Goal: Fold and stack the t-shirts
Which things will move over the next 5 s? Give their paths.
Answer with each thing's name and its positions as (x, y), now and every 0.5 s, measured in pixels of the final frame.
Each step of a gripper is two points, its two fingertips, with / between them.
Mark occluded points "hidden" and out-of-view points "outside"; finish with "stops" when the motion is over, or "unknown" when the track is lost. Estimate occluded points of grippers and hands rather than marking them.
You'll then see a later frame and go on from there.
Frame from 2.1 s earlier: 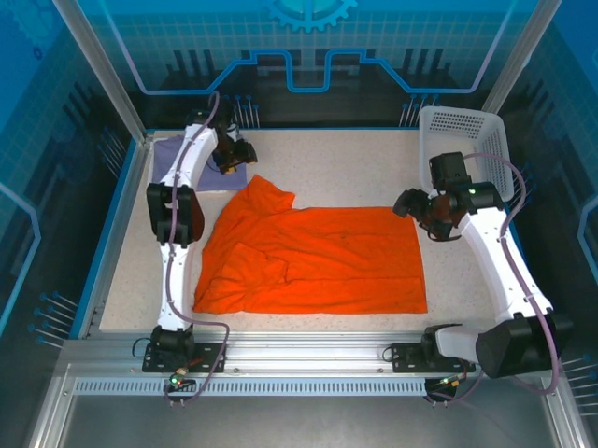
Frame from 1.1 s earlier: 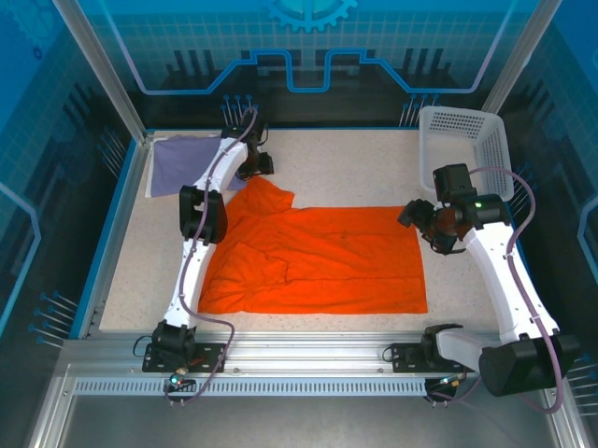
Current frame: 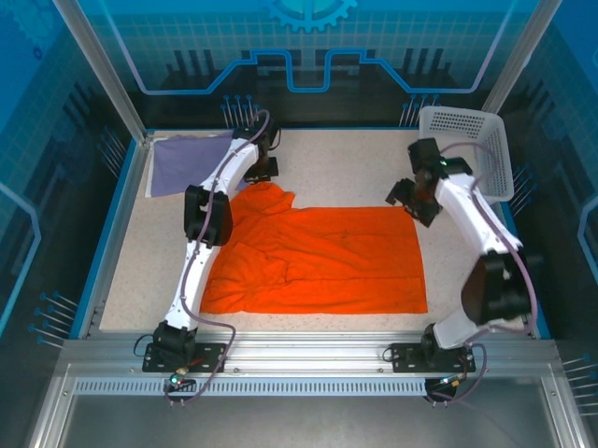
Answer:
orange t-shirt: (306, 258) (306, 256) (306, 255) (306, 255) (306, 255) (306, 256) (308, 267) (308, 272) stops
robot's left gripper: (262, 181)/(263, 181) (260, 167)/(260, 167) (259, 173)/(260, 173) (258, 178)/(259, 178) (258, 173)/(259, 173) (254, 178)/(254, 178) (233, 220)/(233, 220) (230, 240)/(231, 240) (229, 261)/(234, 260) (223, 249)/(232, 246) (237, 237)/(238, 237)
robot's right gripper: (394, 204)/(416, 219) (387, 201)/(400, 213) (397, 199)/(406, 210) (400, 205)/(402, 207) (400, 205)/(400, 205) (405, 208)/(405, 208) (414, 232)/(414, 232) (415, 240)/(415, 240) (411, 257)/(414, 260) (397, 232)/(414, 240) (260, 238)/(271, 236)

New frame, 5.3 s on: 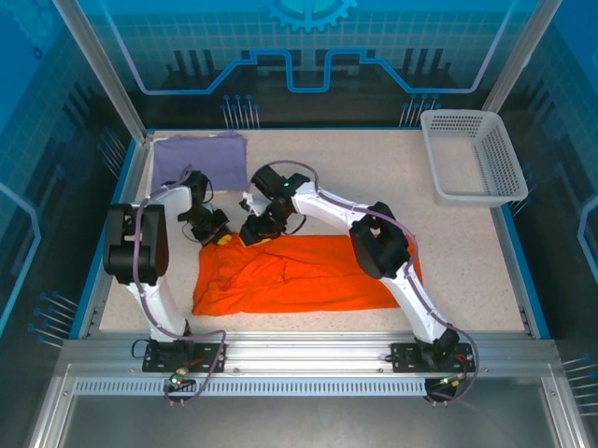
orange t-shirt: (307, 273) (307, 273) (307, 273) (307, 273) (307, 273) (307, 273) (307, 273) (307, 273) (307, 273) (312, 271) (324, 262)
robot's left gripper: (227, 242)/(228, 241) (228, 242)/(229, 241) (228, 242)/(229, 241) (228, 242)/(229, 241) (228, 242)/(229, 241) (228, 242)/(228, 241) (228, 242)/(228, 241) (227, 242)/(228, 241) (227, 239)/(228, 239) (254, 268)/(256, 267) (265, 273)/(266, 272)
robot's right gripper: (244, 246)/(254, 244) (257, 260)/(267, 257) (256, 258)/(266, 253) (262, 282)/(272, 275) (248, 256)/(259, 250) (258, 262)/(268, 256) (257, 256)/(258, 255) (277, 280)/(280, 277) (286, 278)/(293, 273) (345, 242)/(346, 242) (352, 261)/(353, 261)

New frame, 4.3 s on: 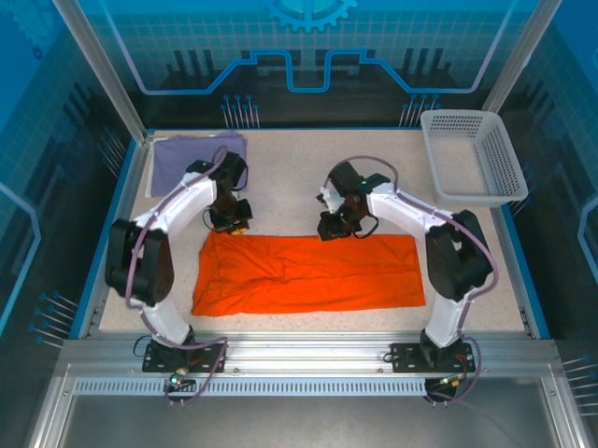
orange t-shirt: (307, 273) (320, 265) (328, 253) (328, 239) (329, 236) stops
robot's left gripper: (241, 232)/(243, 232) (253, 290)/(255, 290) (300, 220)/(301, 219) (316, 192)/(317, 191) (307, 172)/(314, 167) (273, 269)/(287, 264) (293, 319)/(304, 316) (301, 323)/(313, 321) (305, 328)/(317, 326) (312, 325)/(313, 325) (311, 324)/(312, 324)
robot's right gripper: (322, 239)/(325, 238) (351, 247)/(352, 247) (339, 272)/(340, 272) (322, 255)/(324, 256) (330, 234)/(334, 235) (385, 262)/(397, 266) (389, 276)/(402, 282) (392, 272)/(404, 278) (393, 278)/(405, 284) (379, 294)/(394, 302) (368, 295)/(381, 300)

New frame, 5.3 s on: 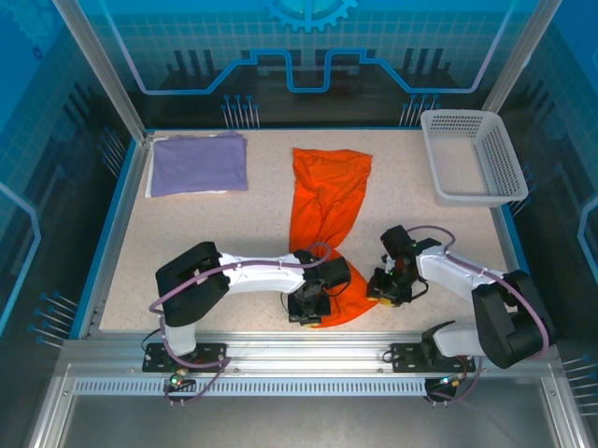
orange t-shirt: (329, 234) (329, 234) (334, 238) (335, 231) (337, 225) (338, 218) (338, 217) stops
robot's left gripper: (311, 324)/(311, 324) (309, 323)/(310, 323) (314, 320)/(315, 320) (310, 319)/(311, 319) (316, 274)/(317, 274) (312, 243)/(313, 243) (312, 222)/(313, 222) (308, 222)/(308, 222) (311, 218)/(311, 218) (305, 222)/(311, 220) (289, 194)/(300, 188)
robot's right gripper: (370, 298)/(380, 302) (371, 299)/(373, 300) (382, 311)/(382, 311) (387, 321)/(387, 321) (390, 293)/(390, 293) (378, 244)/(378, 244) (370, 220)/(370, 220) (365, 215)/(365, 215) (368, 215)/(368, 216) (366, 216)/(367, 217) (362, 178)/(374, 188)

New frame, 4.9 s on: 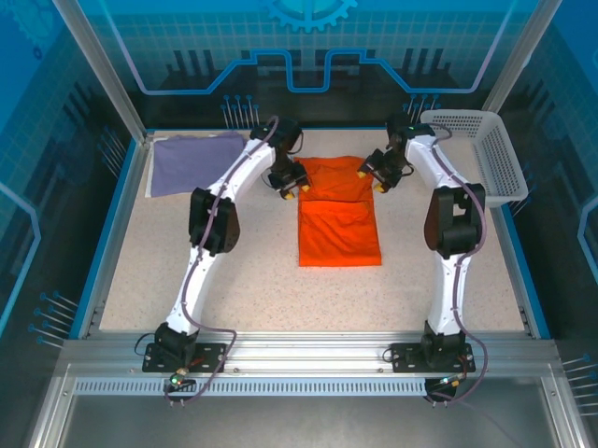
orange t-shirt: (337, 213) (337, 213) (337, 213) (337, 213) (337, 212) (336, 212) (336, 212) (336, 211) (341, 220) (358, 248) (362, 240)
robot's left gripper: (294, 197)/(304, 192) (295, 219)/(302, 216) (288, 262)/(298, 257) (295, 263)/(305, 259) (294, 265)/(304, 260) (296, 266)/(305, 262) (298, 266)/(303, 264) (308, 262)/(308, 262) (316, 276)/(316, 276) (320, 299)/(320, 299) (327, 252)/(328, 251)
robot's right gripper: (361, 178)/(373, 188) (358, 216)/(360, 217) (380, 240)/(395, 249) (376, 262)/(387, 271) (376, 262)/(385, 269) (370, 258)/(374, 261) (371, 255)/(371, 255) (370, 256)/(370, 256) (378, 262)/(378, 262) (398, 293)/(398, 293) (406, 255)/(406, 255)

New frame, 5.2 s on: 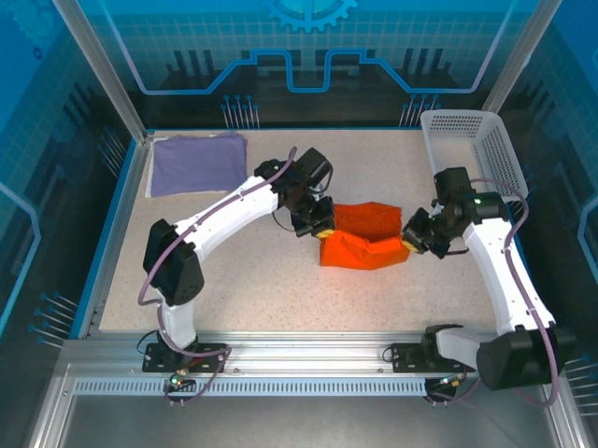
orange t-shirt: (363, 236) (362, 235) (361, 234) (360, 231) (359, 229) (359, 228) (358, 229) (357, 231) (350, 234) stops
robot's left gripper: (330, 234)/(330, 234) (329, 219)/(330, 219) (323, 216)/(324, 216) (321, 213)/(322, 213) (318, 186)/(331, 177) (330, 207)/(338, 203) (335, 245)/(343, 242) (328, 250)/(335, 248) (321, 243)/(334, 240) (324, 211)/(334, 207) (324, 212)/(333, 208)
robot's right gripper: (406, 243)/(406, 243) (399, 222)/(399, 222) (393, 217)/(393, 217) (391, 218)/(391, 218) (387, 187)/(400, 201) (382, 216)/(382, 217) (374, 250)/(374, 250) (386, 253)/(386, 254) (398, 240)/(398, 240) (375, 214)/(375, 214) (378, 215)/(378, 215)

